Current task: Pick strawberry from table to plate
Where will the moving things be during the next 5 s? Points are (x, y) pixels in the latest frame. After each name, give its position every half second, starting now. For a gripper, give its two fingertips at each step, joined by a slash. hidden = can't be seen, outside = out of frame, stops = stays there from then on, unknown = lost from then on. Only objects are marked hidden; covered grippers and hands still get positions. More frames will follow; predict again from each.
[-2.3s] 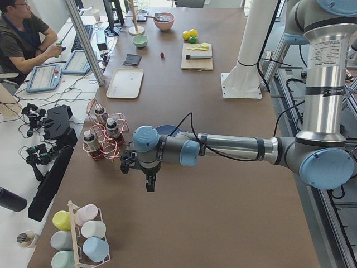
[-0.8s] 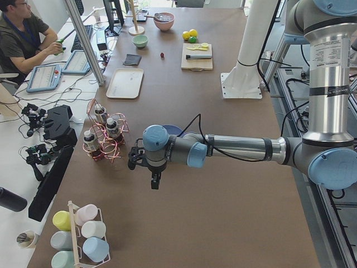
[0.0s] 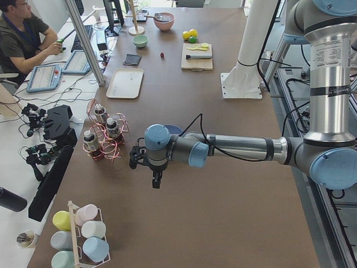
blue plate: (167, 141) (167, 141) (167, 141) (167, 141) (167, 141) (167, 141) (166, 137) (167, 130) (169, 110) (171, 89) (177, 85)
robot's left gripper: (157, 184)/(160, 166) (157, 183)/(160, 164) (157, 182)/(161, 163) (157, 169)/(160, 152) (162, 163)/(165, 149) (163, 162)/(165, 149) (163, 157)/(164, 150) (163, 148)/(163, 147) (161, 122)/(161, 121) (172, 101)/(172, 100) (183, 94)/(183, 94)
robot's right gripper: (177, 6)/(177, 2) (177, 6)/(177, 1) (177, 6)/(176, 2) (177, 7)/(176, 3) (177, 8)/(177, 5) (177, 9)/(177, 6) (177, 9)/(177, 6) (177, 9)/(176, 5) (174, 12)/(175, 8) (172, 21)/(173, 17) (169, 33)/(170, 29)

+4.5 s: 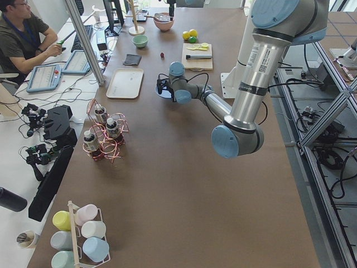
red strawberry: (162, 55) (162, 55) (162, 55) (162, 55) (162, 55) (162, 55) (165, 57) (170, 60) (174, 67) (179, 73) (183, 80)
blue plate: (171, 88) (178, 85) (182, 82) stops
robot's left gripper: (173, 100)/(173, 100) (183, 94)/(183, 93) (184, 93)/(184, 92) (184, 96)/(183, 90) (184, 97)/(183, 89) (184, 98)/(183, 89) (183, 98)/(182, 89) (172, 105)/(172, 96) (160, 120)/(161, 110) (156, 127)/(158, 117) (156, 128)/(158, 118)
robot's right gripper: (172, 22)/(173, 18) (169, 34)/(170, 29) (166, 44)/(167, 39) (160, 54)/(161, 48) (161, 57)/(162, 51) (162, 57)/(162, 54) (161, 55)/(161, 53) (169, 60)/(169, 58) (180, 74)/(180, 72) (182, 82)/(183, 80) (183, 83)/(183, 81)

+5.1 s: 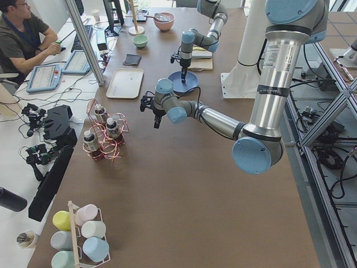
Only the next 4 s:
robot's left gripper: (156, 128)/(158, 118) (156, 128)/(158, 118) (151, 127)/(154, 116) (138, 141)/(143, 128) (139, 157)/(143, 140) (143, 162)/(147, 145) (145, 163)/(148, 146) (147, 168)/(150, 150) (148, 171)/(150, 153)
robot's right gripper: (183, 83)/(183, 81) (182, 83)/(183, 79) (174, 64)/(176, 58) (170, 36)/(170, 31) (173, 15)/(172, 10) (176, 8)/(175, 3) stops

